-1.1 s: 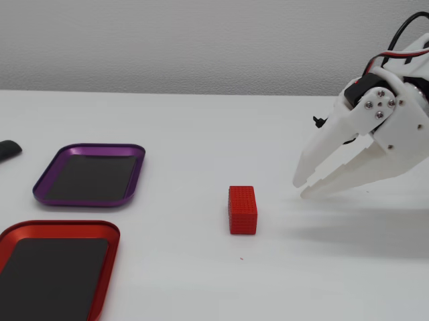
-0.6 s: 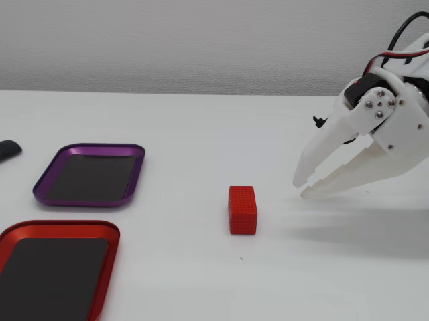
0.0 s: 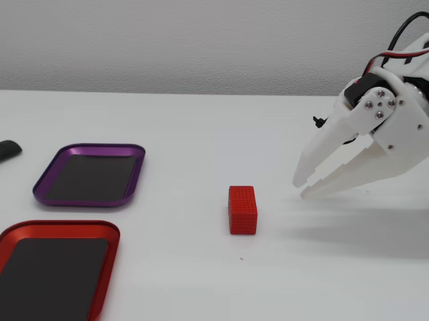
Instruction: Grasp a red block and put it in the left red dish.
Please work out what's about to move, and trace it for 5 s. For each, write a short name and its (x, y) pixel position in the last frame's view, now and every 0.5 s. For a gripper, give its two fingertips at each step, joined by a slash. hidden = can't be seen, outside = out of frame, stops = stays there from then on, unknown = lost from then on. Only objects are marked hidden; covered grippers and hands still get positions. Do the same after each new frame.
white robot gripper: (296, 185)/(303, 196) (296, 185)/(303, 196) (296, 185)/(303, 196) (296, 185)/(303, 196) (296, 185)/(303, 196) (295, 185)/(302, 196) (295, 155)/(303, 166) (246, 146)/(296, 157) (205, 180)/(282, 194) (197, 201)/(270, 216) (209, 208)/(259, 217)

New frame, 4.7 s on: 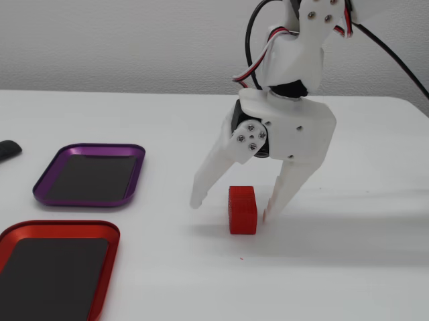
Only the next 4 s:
red block: (243, 210) (237, 209) (190, 158) (142, 128) (89, 186) (37, 244) (5, 278) stops
white robot gripper: (194, 207)/(265, 221) (219, 209)/(255, 214) (172, 151)/(210, 164) (124, 112)/(166, 131) (76, 144)/(125, 165) (29, 177)/(85, 200) (6, 182)/(72, 207) outside outside

